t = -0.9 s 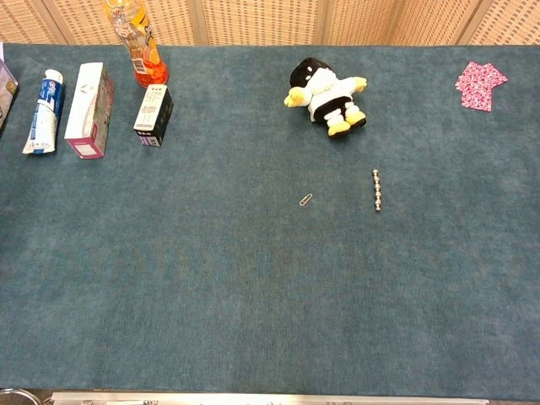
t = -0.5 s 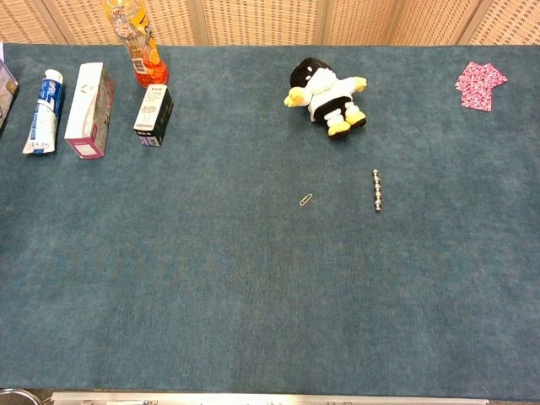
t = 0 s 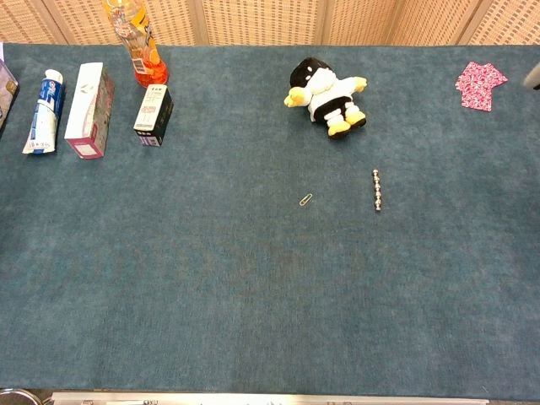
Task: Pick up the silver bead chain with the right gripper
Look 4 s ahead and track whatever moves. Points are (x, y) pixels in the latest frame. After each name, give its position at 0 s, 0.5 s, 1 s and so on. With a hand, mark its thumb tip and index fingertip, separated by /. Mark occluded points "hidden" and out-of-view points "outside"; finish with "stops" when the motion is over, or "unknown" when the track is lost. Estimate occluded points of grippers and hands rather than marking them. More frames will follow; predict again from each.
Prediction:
right robot hand: (538, 137)/(525, 85) (467, 167)/(438, 123) (429, 195)/(402, 164) (403, 200)/(389, 184) (391, 207)/(379, 195) (384, 208)/(374, 197) (380, 208)/(373, 199) (379, 208)/(374, 199) (372, 200)/(370, 192)

